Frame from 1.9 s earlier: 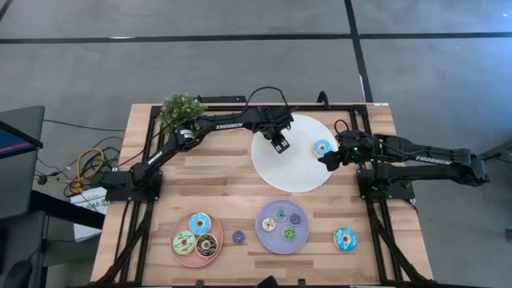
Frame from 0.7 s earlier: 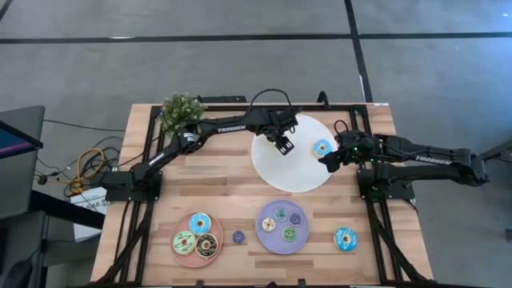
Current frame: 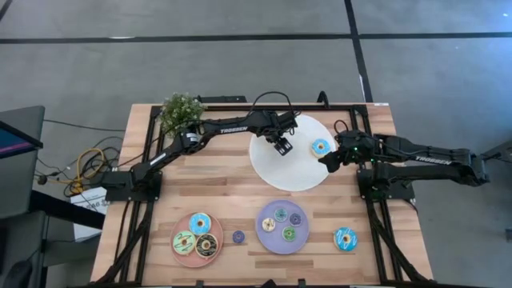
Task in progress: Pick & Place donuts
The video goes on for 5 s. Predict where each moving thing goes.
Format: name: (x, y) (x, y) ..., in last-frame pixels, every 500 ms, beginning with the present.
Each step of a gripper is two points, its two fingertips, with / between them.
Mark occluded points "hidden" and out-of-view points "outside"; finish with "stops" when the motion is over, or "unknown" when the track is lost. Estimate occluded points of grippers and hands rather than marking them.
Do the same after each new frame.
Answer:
white donut with blue drizzle: hidden hidden hidden hidden hidden hidden hidden (181, 236) (174, 246) (178, 244) (180, 243)
robot's left gripper: (274, 136)/(280, 143) (274, 136)/(278, 140) (277, 132)/(280, 135) (274, 139)/(277, 142) (276, 179)/(280, 183) (252, 198)/(254, 202) (215, 209)/(219, 212) (186, 229)/(189, 234) (177, 250)/(179, 256) (179, 246)/(181, 251) (182, 246)/(183, 252)

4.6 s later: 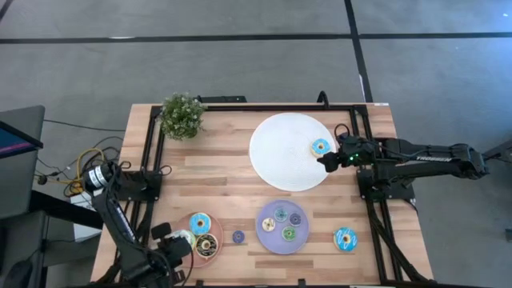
robot's left gripper: (180, 245)/(181, 250) (182, 247)/(183, 252) (182, 246)/(184, 252) (181, 244)/(185, 253) (176, 241)/(181, 251) (185, 240)/(190, 250) (210, 233)/(211, 236) (262, 203)/(262, 203) (286, 182)/(286, 182) (261, 175)/(261, 175) (230, 168)/(230, 168)
robot's right gripper: (318, 160)/(326, 157) (318, 160)/(326, 157) (318, 160)/(326, 157) (318, 160)/(326, 157) (318, 160)/(326, 157) (318, 161)/(326, 158) (318, 161)/(326, 158) (318, 161)/(326, 156) (318, 161)/(325, 156) (313, 157)/(323, 153) (319, 146)/(331, 145)

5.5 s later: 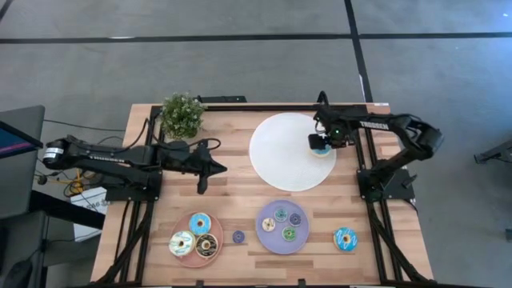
blue sprinkled donut: (320, 147) (319, 147) (319, 147) (320, 143) (322, 140) (317, 146) (309, 160) (300, 173) (264, 193) (258, 197) (253, 200)
robot's left gripper: (228, 168)/(228, 168) (228, 168)/(228, 168) (228, 169)/(228, 169) (228, 169)/(228, 169) (228, 167)/(228, 167) (228, 165)/(228, 165) (235, 178)/(235, 178) (241, 197)/(241, 197) (223, 199)/(223, 199) (216, 209)/(216, 209) (216, 208)/(216, 209)
robot's right gripper: (320, 150)/(331, 149) (320, 149)/(326, 148) (320, 149)/(326, 148) (320, 149)/(326, 148) (319, 144)/(325, 143) (322, 142)/(328, 142) (319, 155)/(323, 152) (301, 172)/(304, 168) (265, 191)/(269, 188) (251, 199)/(256, 195) (253, 203)/(262, 194)

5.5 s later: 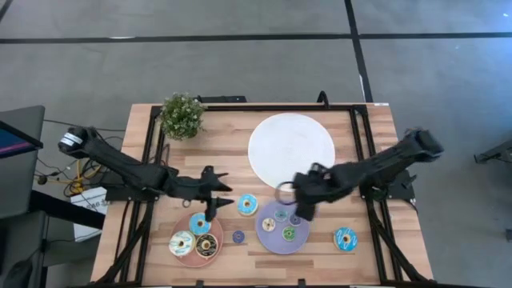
blue sprinkled donut: (247, 204) (247, 204) (247, 204) (247, 204) (247, 205) (247, 205) (245, 205) (230, 209) (211, 215) (200, 222) hidden
robot's left gripper: (233, 191)/(234, 201) (246, 179)/(251, 189) (248, 191)/(254, 199) (244, 192)/(249, 201) (241, 195)/(245, 204) (241, 198)/(244, 203) (242, 198)/(244, 202) (228, 197)/(230, 202) (206, 206)/(208, 210) (197, 214)/(199, 218) (196, 215)/(199, 219)
robot's right gripper: (297, 200)/(302, 185) (322, 195)/(327, 183) (323, 194)/(327, 181) (325, 193)/(329, 180) (326, 193)/(329, 179) (326, 193)/(329, 179) (324, 194)/(327, 180) (316, 196)/(318, 183) (312, 192)/(315, 181) stops

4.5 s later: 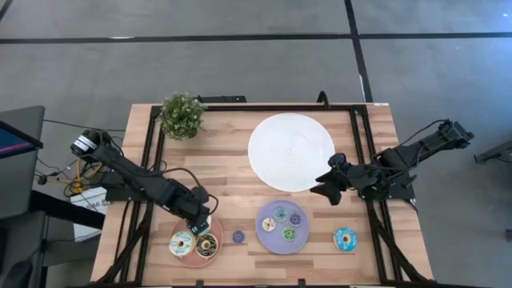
robot's left gripper: (197, 214)/(199, 218) (196, 215)/(199, 219) (195, 218)/(197, 222) (194, 220)/(197, 225) (191, 219)/(198, 228) (188, 219)/(195, 229) (185, 215)/(193, 225) (185, 211)/(193, 221) (207, 203)/(215, 212) (235, 202)/(239, 213) (252, 207)/(254, 218)

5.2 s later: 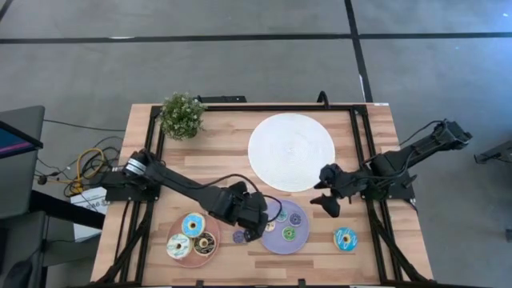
robot's left gripper: (254, 206)/(258, 218) (249, 217)/(256, 232) (240, 223)/(247, 239) (231, 225)/(240, 240) (230, 226)/(239, 241) (230, 227)/(238, 242) (231, 229)/(237, 240) (238, 230)/(245, 239) (270, 229)/(278, 238) (271, 236)/(279, 244) (276, 231)/(284, 242)
robot's right gripper: (311, 201)/(314, 189) (323, 201)/(325, 188) stops

